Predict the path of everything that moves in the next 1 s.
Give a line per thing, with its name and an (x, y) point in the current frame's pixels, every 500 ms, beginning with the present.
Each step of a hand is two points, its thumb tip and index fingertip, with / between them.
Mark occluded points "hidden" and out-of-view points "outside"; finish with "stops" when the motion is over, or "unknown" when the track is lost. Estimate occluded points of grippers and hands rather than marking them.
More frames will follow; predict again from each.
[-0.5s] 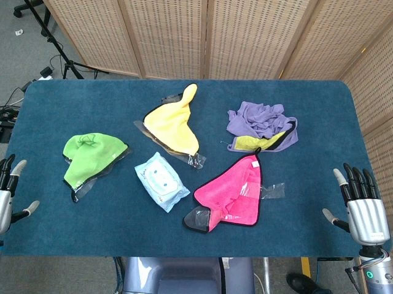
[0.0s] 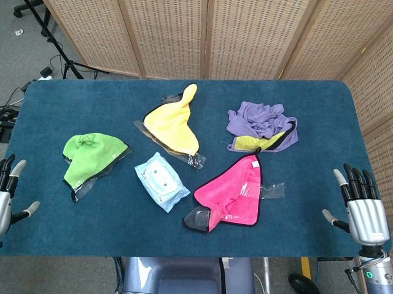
left robot hand: (38, 203)/(25, 162) (41, 175)/(34, 142) (100, 138)/(109, 114)
right robot hand: (324, 211)/(335, 170) (327, 208)/(341, 167) (337, 200)/(355, 159)

